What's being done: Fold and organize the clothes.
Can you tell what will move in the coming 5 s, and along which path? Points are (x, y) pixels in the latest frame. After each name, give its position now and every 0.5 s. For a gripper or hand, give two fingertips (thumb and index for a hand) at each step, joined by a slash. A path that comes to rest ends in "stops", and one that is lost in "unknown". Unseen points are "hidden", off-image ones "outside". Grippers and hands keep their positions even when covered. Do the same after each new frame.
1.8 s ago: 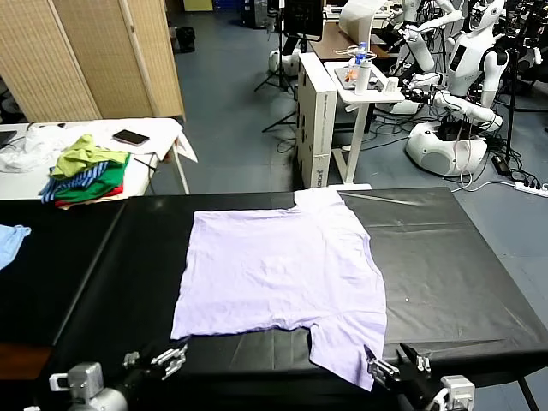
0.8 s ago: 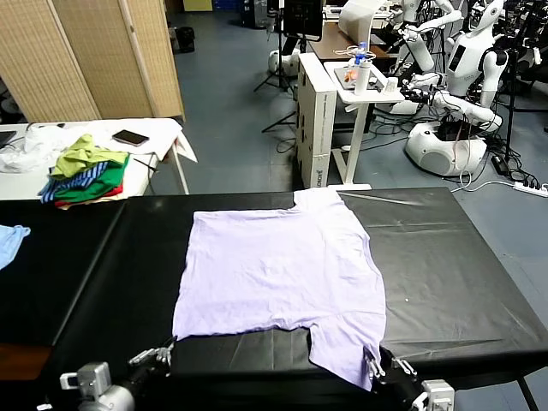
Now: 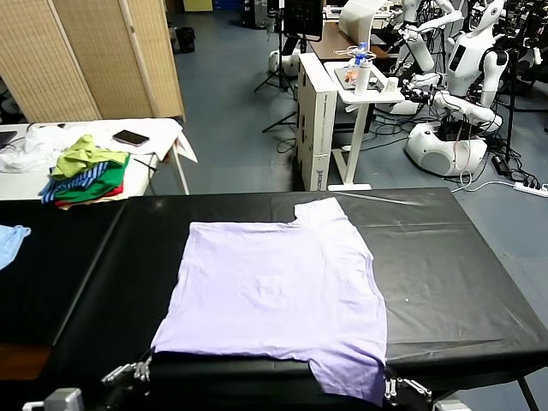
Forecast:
lavender T-shirt: (285, 293) (281, 280) (277, 270) (277, 268) (277, 265) (277, 265) (277, 265) (277, 265) (274, 270) (267, 283) (260, 298)
robot's left gripper: (155, 346)/(158, 345) (158, 321)/(162, 321) (162, 309)/(165, 309) (165, 296)/(168, 296) (169, 289)/(172, 289) (156, 290)/(182, 292) (153, 309)/(188, 309) (162, 309)/(181, 309) (166, 315)/(169, 316) (146, 341)/(149, 341) (135, 357)/(141, 357)
robot's right gripper: (380, 347)/(377, 347) (375, 297)/(372, 297) (365, 270)/(362, 271) (359, 264)/(356, 265) (362, 265)/(359, 265) (380, 275)/(347, 281) (387, 295)/(354, 300) (374, 302)/(367, 302) (373, 310)/(370, 311) (367, 331)/(363, 332) (369, 342)/(358, 345)

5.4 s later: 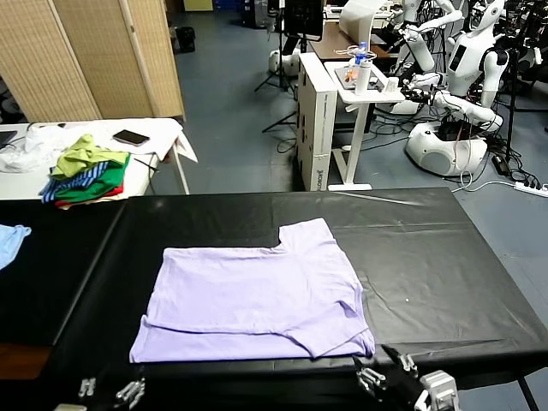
lavender T-shirt: (258, 300) (258, 300) (258, 300) (258, 300) (258, 300) (257, 299) (256, 297) (256, 299) (253, 309) (251, 318) (249, 322)
human hand: outside outside (539, 223)/(546, 226) (530, 230)/(545, 242) (529, 235)/(544, 247) (530, 233)/(545, 244) outside outside outside outside outside
robot's left gripper: (108, 359)/(152, 361) (134, 293)/(170, 290) (153, 246)/(183, 243) (157, 246)/(186, 243) (161, 253)/(179, 251) (172, 251)/(175, 251) (167, 246)/(169, 246) (157, 253)/(160, 253) (153, 275)/(156, 275) (149, 295)/(152, 295) (145, 315)/(149, 315)
robot's right gripper: (383, 327)/(346, 338) (376, 263)/(343, 269) (355, 230)/(326, 234) (346, 227)/(319, 230) (336, 231)/(317, 233) (326, 228)/(323, 228) (333, 221)/(330, 221) (341, 228)/(338, 228) (347, 268)/(344, 268) (350, 292)/(347, 294) (347, 301)/(344, 302)

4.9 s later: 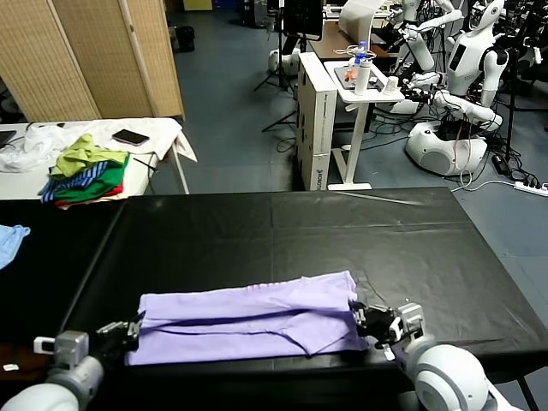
lavender T-shirt: (250, 322) (247, 325) (247, 325) (247, 325) (249, 323) (254, 317) (253, 314) (253, 314) (254, 314) (247, 314) (208, 310)
robot's left gripper: (146, 312)/(150, 312) (135, 320)/(153, 321) (120, 296)/(158, 297) (129, 295)/(164, 292) (144, 301)/(158, 299) (159, 290)/(162, 290) (142, 288)/(169, 287) (137, 305)/(170, 300) (139, 315)/(164, 308) (154, 310)/(159, 309) (115, 295)/(121, 295)
robot's right gripper: (349, 300)/(346, 301) (351, 300)/(332, 309) (369, 269)/(336, 275) (360, 268)/(329, 272) (349, 271)/(340, 272) (355, 269)/(352, 269) (367, 265)/(336, 270) (379, 276)/(346, 281) stops

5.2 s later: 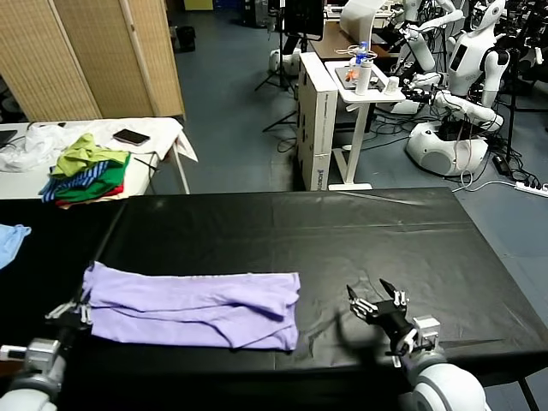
lavender T-shirt: (193, 309) (208, 308) (223, 308) (234, 309) (238, 310) stops
robot's left gripper: (91, 287)/(97, 288) (128, 286)/(134, 286) (204, 278)/(209, 278) (249, 282)/(254, 281) (260, 288)/(264, 288) (264, 292)/(269, 292) (266, 292)/(283, 290) (215, 277)/(246, 275) (187, 286)/(221, 284) (179, 288)/(214, 285) (175, 282)/(208, 279)
robot's right gripper: (379, 277)/(346, 283) (384, 284)/(350, 289) (389, 290)/(354, 294) (391, 291)/(356, 295) (388, 292)/(353, 296) (386, 293)/(351, 297) (366, 285)/(333, 293) (328, 274)/(296, 286) (293, 282)/(272, 289) (289, 282)/(287, 283) (313, 277)/(286, 285)

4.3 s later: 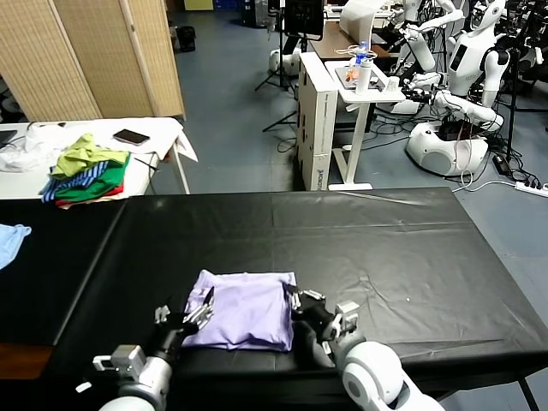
lavender T-shirt: (238, 311) (239, 311) (240, 311) (240, 311) (240, 311) (240, 311) (239, 310) (225, 308) (167, 300) (86, 286) (113, 290)
robot's left gripper: (183, 288)/(218, 286) (176, 285)/(209, 282) (178, 282)/(211, 281) (186, 280)/(218, 276) (183, 285)/(212, 280) (185, 296)/(212, 289) (191, 298)/(208, 291) (191, 290)/(194, 289) (136, 279)/(140, 279) (54, 255)/(60, 255) (109, 253)/(114, 253)
robot's right gripper: (285, 279)/(282, 280) (296, 282)/(285, 285) (325, 274)/(293, 282) (329, 273)/(296, 281) (334, 275)/(301, 283) (336, 277)/(302, 285) (335, 278)/(302, 287) (337, 280)/(304, 289) (337, 287)/(303, 297) (331, 289)/(297, 298) (334, 293)/(301, 303)

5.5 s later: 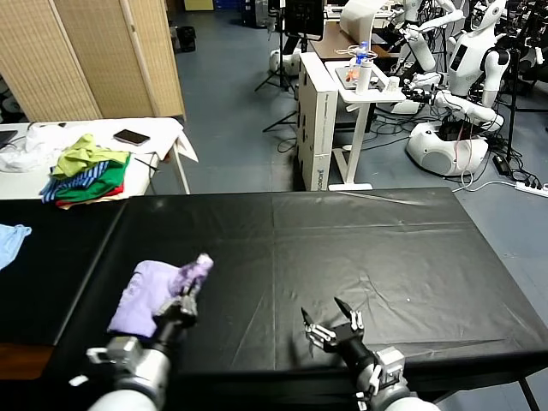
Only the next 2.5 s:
lavender T-shirt: (156, 300) (172, 308) (176, 309) (179, 309) (215, 300) (239, 294)
robot's left gripper: (185, 272)/(190, 272) (225, 287)/(258, 286) (175, 266)/(214, 271) (152, 264)/(194, 267) (149, 268)/(190, 270) (147, 277)/(188, 276)
robot's right gripper: (335, 295)/(301, 305) (321, 296)/(289, 305) (271, 302)/(241, 309) (233, 308)/(219, 312) (254, 297)/(251, 298) (298, 271)/(284, 279)

